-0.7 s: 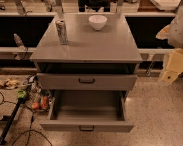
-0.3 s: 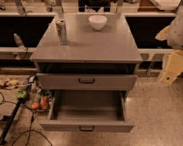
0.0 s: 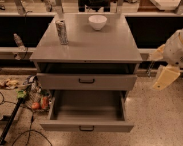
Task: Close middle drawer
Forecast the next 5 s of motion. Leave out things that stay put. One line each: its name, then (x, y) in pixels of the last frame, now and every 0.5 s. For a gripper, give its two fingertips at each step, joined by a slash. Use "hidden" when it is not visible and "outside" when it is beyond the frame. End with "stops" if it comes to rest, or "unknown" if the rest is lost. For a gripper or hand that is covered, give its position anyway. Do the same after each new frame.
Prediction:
grey drawer with black handle: (87, 112) (87, 112) (87, 112) (87, 112) (87, 112) (87, 112) (87, 112) (87, 111) (87, 110) (87, 107) (87, 103)
robot gripper: (150, 58)/(153, 88) (143, 86)/(144, 97) (135, 104)/(136, 109) (134, 106)/(134, 110) (130, 112)/(130, 116) (124, 121)/(124, 125) (118, 126)/(118, 129) (112, 129)/(113, 132) (109, 126)/(110, 129) (108, 119)/(109, 122) (109, 112)/(109, 115)

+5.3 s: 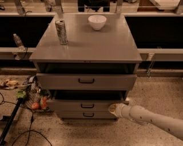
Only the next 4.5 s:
robot gripper: (109, 107)/(109, 110) (109, 104)/(109, 106) (110, 102)/(110, 104) (110, 102)/(110, 104) (110, 102)/(110, 104) (110, 102)/(110, 105) (110, 108)/(110, 110) (112, 113)/(112, 116) (116, 113)/(116, 115) (117, 109)/(117, 112)

